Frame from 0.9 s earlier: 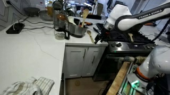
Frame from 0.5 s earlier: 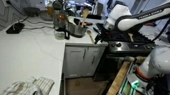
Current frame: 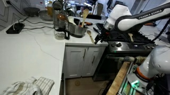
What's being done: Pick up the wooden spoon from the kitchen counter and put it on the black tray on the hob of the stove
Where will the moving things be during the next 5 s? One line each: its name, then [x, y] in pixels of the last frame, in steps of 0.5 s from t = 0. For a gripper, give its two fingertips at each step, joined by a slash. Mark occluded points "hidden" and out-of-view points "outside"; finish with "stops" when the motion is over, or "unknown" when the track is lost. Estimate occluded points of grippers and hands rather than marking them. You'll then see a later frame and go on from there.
gripper: [101, 42]/[95, 44] [101, 42]/[95, 44] [101, 42]/[95, 44] [101, 42]/[95, 44] [101, 42]/[95, 44] [100, 40]/[94, 41] [99, 37]/[93, 37] [100, 38]/[93, 37] [99, 39]/[92, 38] [97, 40]/[91, 39] [95, 41]/[91, 41]

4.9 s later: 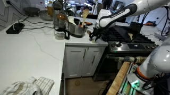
wooden spoon: [91, 36] [91, 36] [92, 34] [99, 29] [116, 26] [130, 27] [132, 30] [129, 34] [127, 35] stops
gripper: [95, 41]/[91, 41] [94, 41]/[92, 41] [95, 39]/[93, 39] [102, 34]/[100, 34] [118, 30]/[115, 30] [131, 32]/[129, 31] [132, 34]/[130, 33] [130, 38]/[127, 37] [130, 38]/[126, 37] [128, 33]/[121, 32] [124, 30]/[117, 30]

